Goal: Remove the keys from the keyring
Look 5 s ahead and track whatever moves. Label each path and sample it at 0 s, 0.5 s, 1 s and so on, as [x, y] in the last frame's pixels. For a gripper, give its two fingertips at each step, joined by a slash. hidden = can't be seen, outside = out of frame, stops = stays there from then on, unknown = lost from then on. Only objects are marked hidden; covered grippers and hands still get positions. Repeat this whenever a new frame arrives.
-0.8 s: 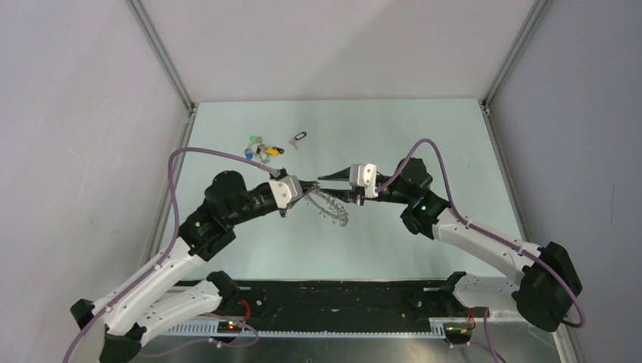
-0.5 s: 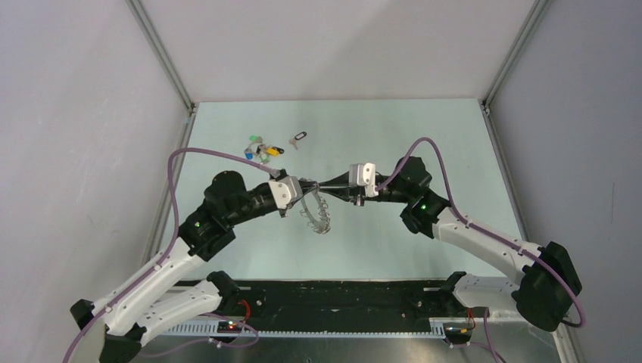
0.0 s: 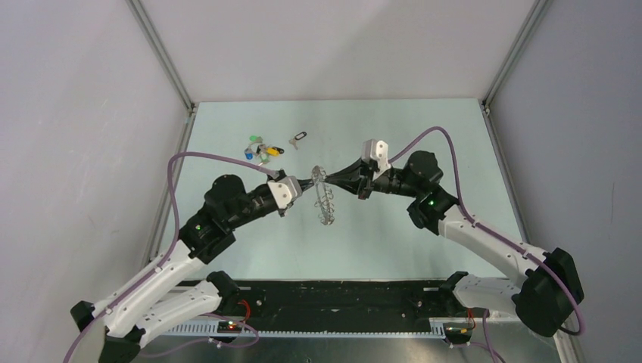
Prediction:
large metal keyring: [323, 196] [314, 204] [325, 202] [317, 201] [308, 200] [311, 194] [318, 190] [322, 186] [314, 192] [335, 193] [333, 194]
robot's left gripper: [313, 182]/[313, 182] [313, 180]/[313, 180] [313, 181]/[313, 181] [313, 182]/[313, 182] [310, 180]/[310, 180] [311, 178]/[311, 178] [317, 180]/[317, 180] [323, 169]/[323, 169] [320, 171]/[320, 171] [322, 176]/[322, 176] [322, 183]/[322, 183]
robot's right gripper: [325, 177]/[325, 177] [329, 180]/[331, 170] [321, 188]/[323, 178] [311, 189]/[312, 181] [315, 182]/[315, 182] [320, 173]/[320, 173] [316, 171]/[316, 171] [341, 160]/[341, 160] [358, 161]/[361, 156] [344, 177]/[347, 167] [332, 178]/[333, 168]

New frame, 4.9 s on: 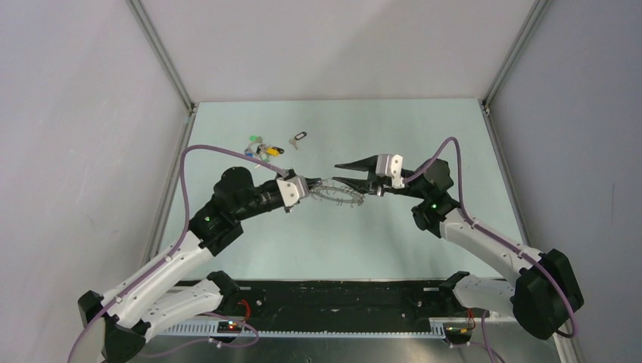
large metal keyring: [335, 193] [320, 204] [319, 208] [320, 208] [308, 212] [316, 200] [330, 179] [365, 165] [372, 168] [392, 157] [411, 138]
robot's left gripper: [322, 182]/[322, 182] [322, 184]/[322, 184] [321, 186]/[321, 186] [320, 187]/[320, 187] [319, 188]/[319, 188] [316, 184]/[316, 184] [318, 179]/[318, 179] [280, 132]/[280, 132] [279, 126]/[279, 126] [264, 156]/[280, 142] [222, 122]/[242, 103]
robot's right gripper: [333, 177]/[334, 166] [324, 188]/[324, 178] [320, 193]/[319, 184] [320, 194]/[320, 187] [319, 192]/[319, 192] [324, 183]/[324, 183] [340, 164]/[340, 164] [366, 151]/[366, 151] [383, 149]/[383, 149] [402, 129]/[402, 129] [431, 73]/[461, 79]

